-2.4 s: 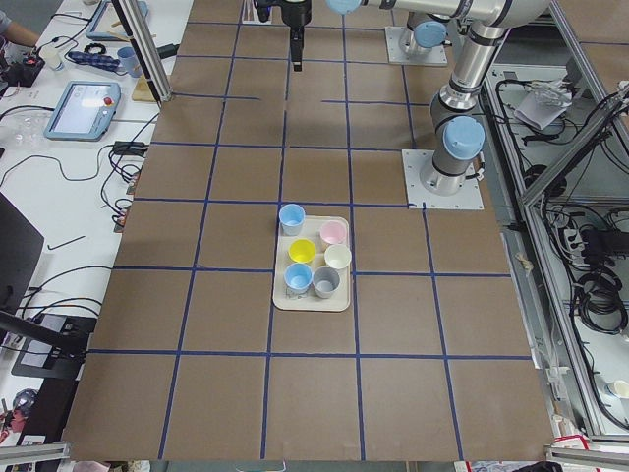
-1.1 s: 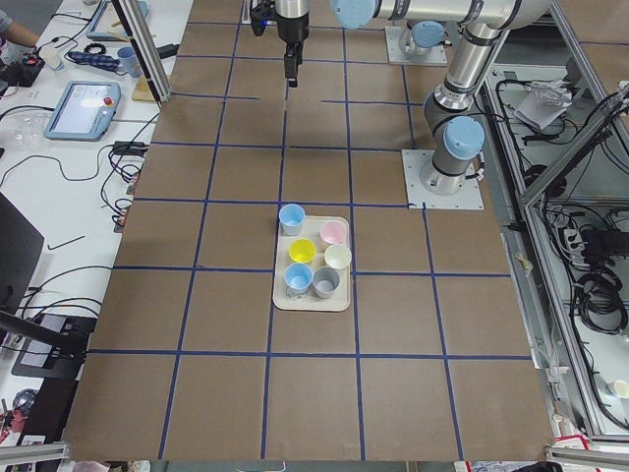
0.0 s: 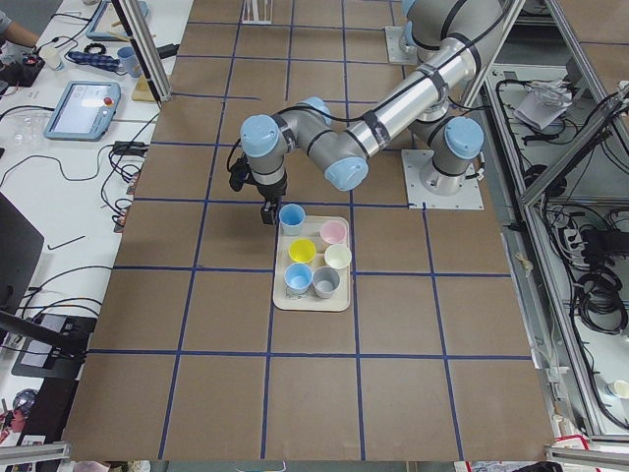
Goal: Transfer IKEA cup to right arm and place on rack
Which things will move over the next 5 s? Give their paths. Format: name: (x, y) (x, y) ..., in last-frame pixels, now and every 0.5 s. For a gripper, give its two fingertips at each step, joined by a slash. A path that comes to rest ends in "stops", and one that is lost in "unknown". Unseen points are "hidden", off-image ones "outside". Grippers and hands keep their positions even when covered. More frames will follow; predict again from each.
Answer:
light blue cup: (292, 219) (292, 219) (292, 219) (292, 216) (293, 210) (302, 158) (302, 113) (301, 67) (301, 22) (311, 7) hidden
robot's left gripper: (275, 223)/(282, 196) (279, 236)/(286, 210) (285, 238)/(293, 213) (282, 235)/(288, 222) (290, 221)/(290, 220) (298, 171)/(298, 170) (310, 89)/(310, 88) (303, 50)/(303, 49) (298, 25)/(298, 24) (308, 12)/(308, 11) (319, 11)/(319, 10)

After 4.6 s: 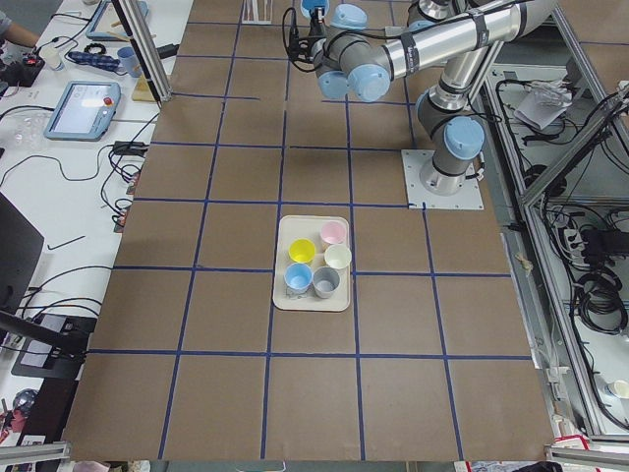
robot's left gripper: (311, 12)/(311, 11) (321, 9)/(321, 8) (324, 5)/(324, 3) outside outside outside (324, 5)/outside (323, 7)/outside (322, 7)/outside (317, 6)/outside (316, 22)/(319, 3)
robot's right gripper: outside outside outside outside/(323, 2) outside outside outside outside outside outside outside

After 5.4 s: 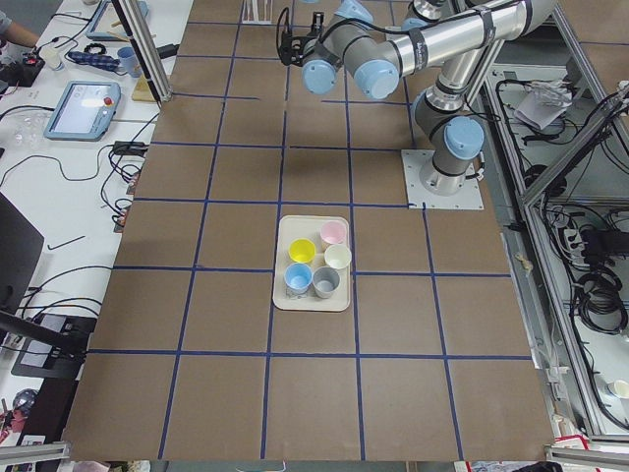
robot's left gripper: (315, 39)/(316, 19) (308, 73)/(308, 53) (305, 86)/(307, 68) (307, 75)/(307, 57) (301, 71)/(302, 52) stops

